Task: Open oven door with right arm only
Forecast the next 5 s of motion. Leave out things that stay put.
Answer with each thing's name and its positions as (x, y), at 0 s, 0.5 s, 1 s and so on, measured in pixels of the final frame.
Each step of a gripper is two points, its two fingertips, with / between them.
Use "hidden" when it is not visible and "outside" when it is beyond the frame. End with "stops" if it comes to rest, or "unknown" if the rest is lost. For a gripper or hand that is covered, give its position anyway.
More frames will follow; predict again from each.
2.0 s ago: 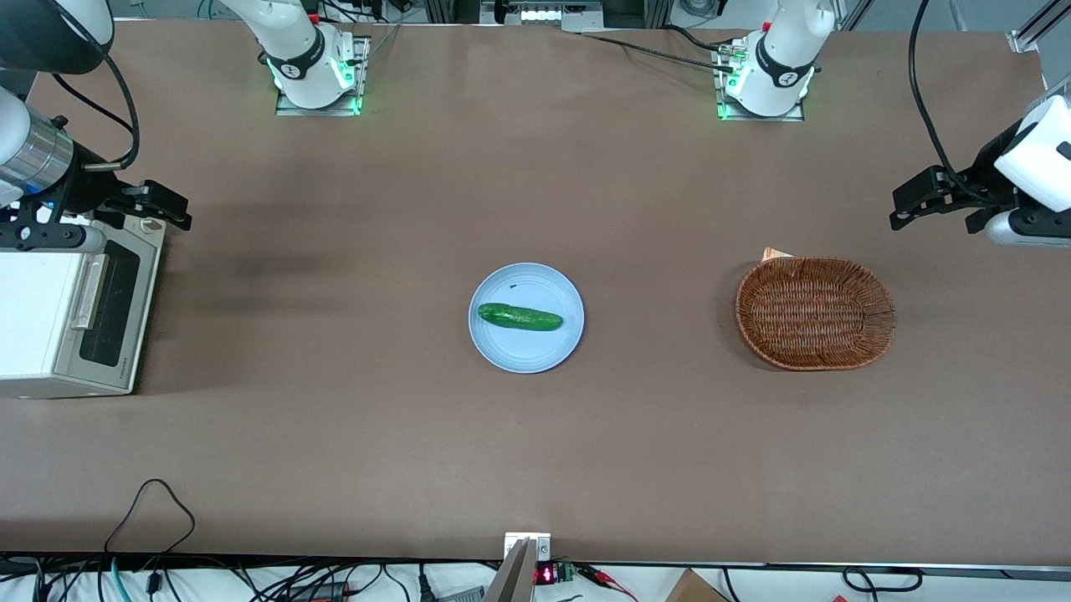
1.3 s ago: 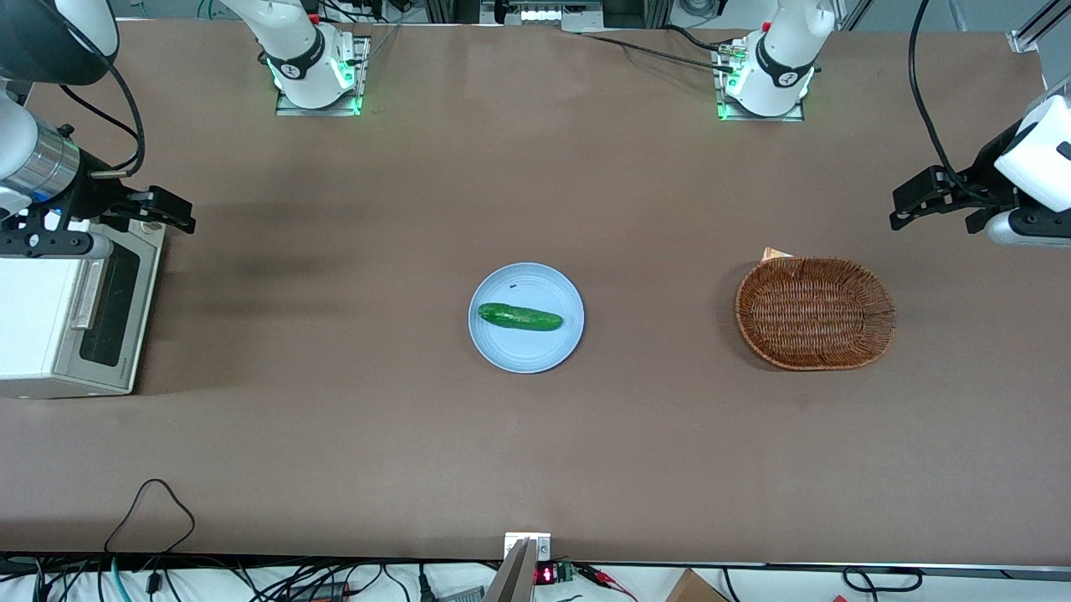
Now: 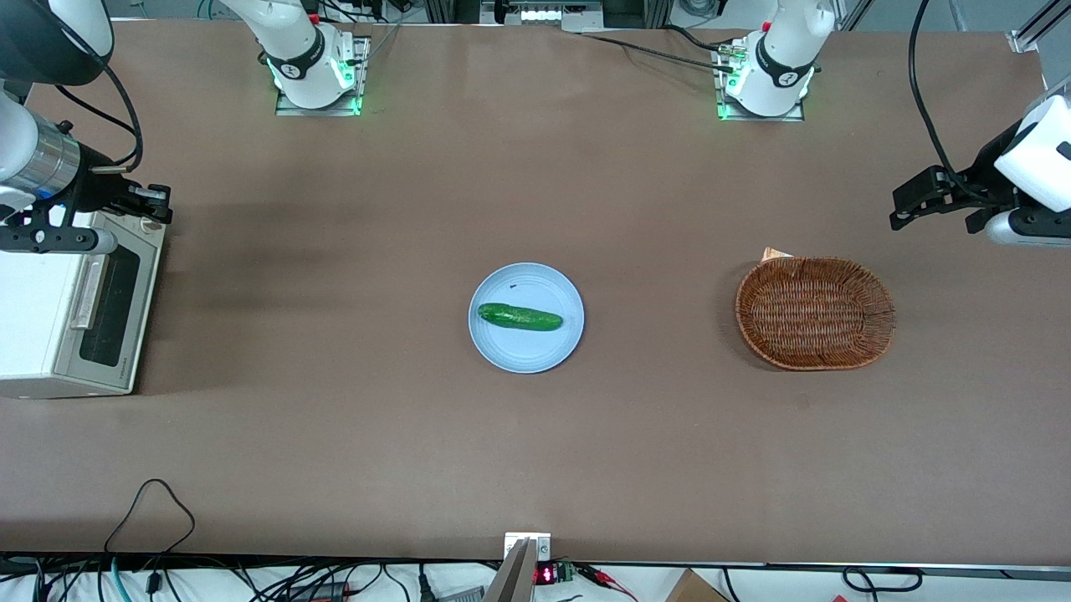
oven door with glass window: (107, 311) (107, 311) (107, 311) (107, 311) (107, 311) (107, 311) (109, 310) (112, 309) (115, 308) (126, 306) (140, 306)
gripper: (167, 217)/(167, 217) (142, 207)/(143, 207) (119, 213)/(121, 213) (92, 243)/(95, 244) (88, 266)/(90, 266) (87, 276)/(90, 277) (85, 282)/(88, 284) (86, 285)/(88, 285) (101, 285)/(102, 285) (130, 288)/(131, 288) (148, 290)/(149, 291)

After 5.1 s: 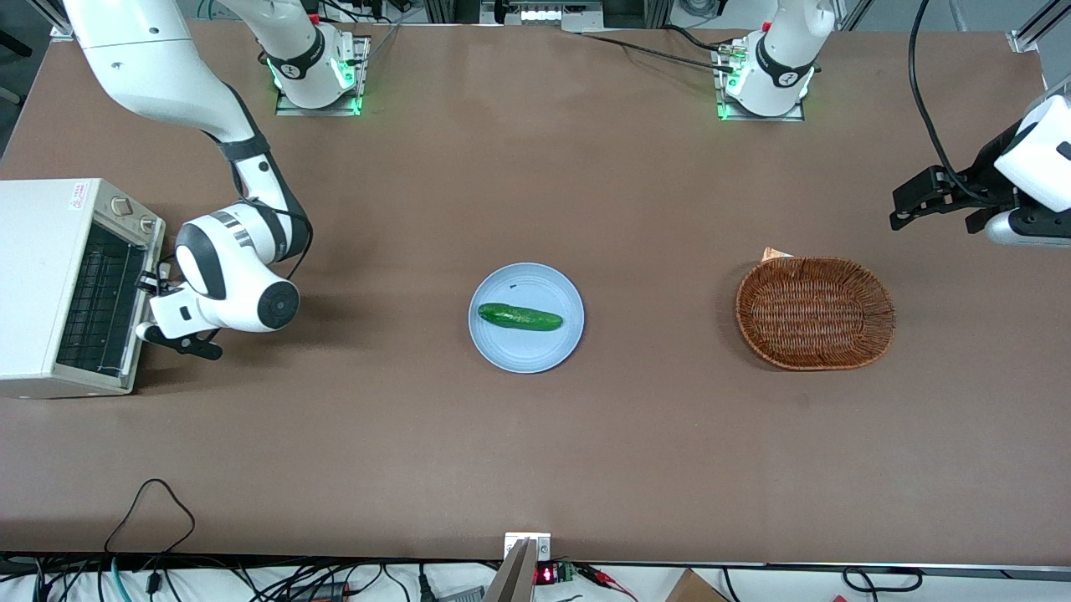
oven door with glass window: (142, 306) (158, 310) (171, 313) (177, 315) stops
gripper: (152, 291)/(153, 291) (182, 297)/(183, 298) (207, 304)/(208, 304) (219, 304)/(220, 304) (228, 299)/(230, 300) (232, 293)/(251, 299) (223, 278)/(273, 292) (182, 261)/(237, 277) (114, 225)/(169, 238) (139, 234)/(196, 240) (136, 203)/(195, 201)

